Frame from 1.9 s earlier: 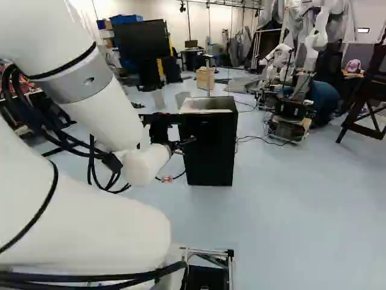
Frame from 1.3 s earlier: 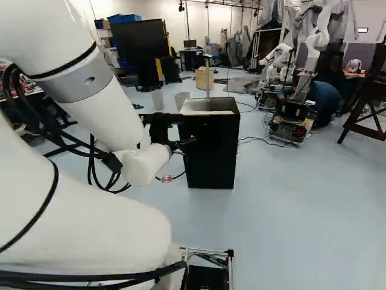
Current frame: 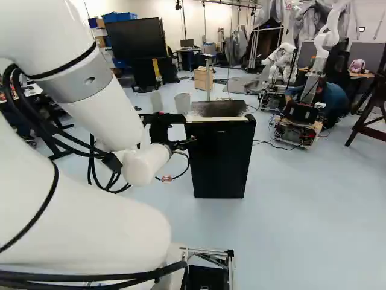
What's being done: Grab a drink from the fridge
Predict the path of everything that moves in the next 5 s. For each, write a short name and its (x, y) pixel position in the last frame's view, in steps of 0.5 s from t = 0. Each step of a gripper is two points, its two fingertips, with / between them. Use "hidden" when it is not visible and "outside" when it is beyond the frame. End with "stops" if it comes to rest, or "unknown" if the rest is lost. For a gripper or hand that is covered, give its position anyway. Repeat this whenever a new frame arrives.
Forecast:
black mini fridge door: (220, 160) (224, 163) (229, 166) (232, 168) stops
robot's right gripper: (166, 137)/(193, 137) (166, 137)/(193, 137) (166, 137)/(193, 137) (165, 135)/(192, 136) (167, 132)/(192, 133) (169, 127)/(193, 131) (175, 127)/(197, 134) (179, 128)/(199, 137) (180, 127)/(199, 137) (182, 129)/(199, 138) (185, 134)/(201, 143)

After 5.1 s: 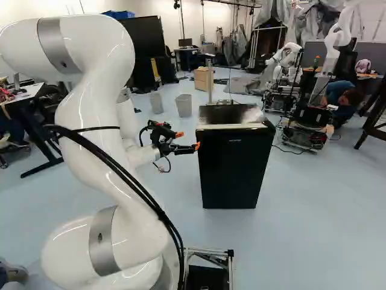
black mini fridge door: (233, 169) (233, 169) (233, 169) (233, 169) (233, 169) (235, 175) (237, 180) (240, 184) (241, 186) (242, 187) (249, 191)
robot's right gripper: (185, 134)/(201, 144) (188, 133)/(203, 143) (192, 133)/(207, 143) (196, 132)/(211, 143) (201, 134)/(216, 145) (204, 138)/(220, 150) (209, 144)/(225, 157) (213, 150)/(231, 164) (222, 156)/(239, 173) (232, 162)/(250, 182) (245, 168)/(262, 193)

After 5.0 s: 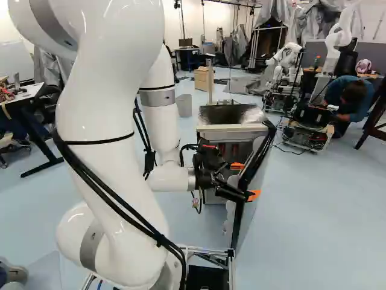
black mini fridge door: (249, 191) (258, 194) (266, 197) (277, 198) (287, 198) (296, 197) (301, 196) stops
robot's right gripper: (245, 168)/(262, 193) (261, 174)/(277, 204) (280, 180)/(293, 213) (298, 183)/(310, 220) (315, 184)/(326, 221) (333, 184)/(341, 222) (349, 184)/(356, 223) (341, 181)/(355, 220) (320, 171)/(343, 205) (293, 162)/(320, 188) (265, 154)/(293, 174)

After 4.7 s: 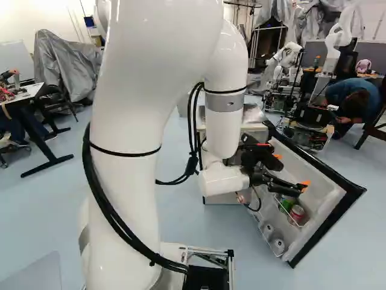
robot's right gripper: (282, 158)/(309, 182) (255, 151)/(283, 168) (238, 146)/(265, 157) (224, 144)/(249, 149) (214, 145)/(237, 147) (211, 150)/(234, 152) (211, 154)/(233, 157) (211, 158)/(232, 161) (211, 160)/(232, 162) (211, 157)/(232, 159) (211, 155)/(231, 155)

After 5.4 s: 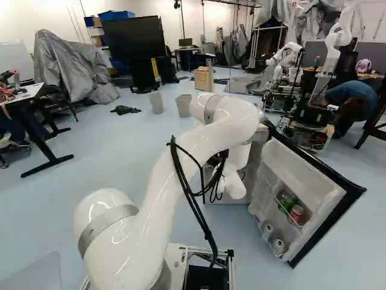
robot's right gripper: (212, 153)/(231, 152) (212, 153)/(230, 151) (212, 152)/(230, 149) (212, 152)/(230, 148) (212, 156)/(229, 152) (210, 155)/(227, 151) (210, 154)/(225, 149) (214, 151)/(220, 149) stops

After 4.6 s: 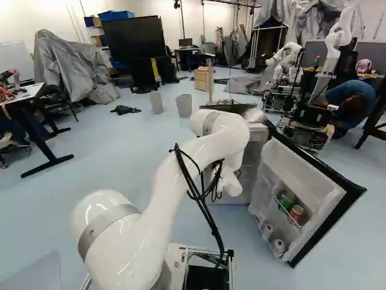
robot's right gripper: (213, 152)/(220, 151) (215, 152)/(221, 151) (216, 152)/(223, 151) (218, 152)/(226, 152) (219, 150)/(227, 150) (219, 145)/(227, 145) (219, 140)/(228, 139) (220, 134)/(228, 133) (220, 131)/(229, 130) (220, 127)/(229, 125) (221, 120)/(230, 117)

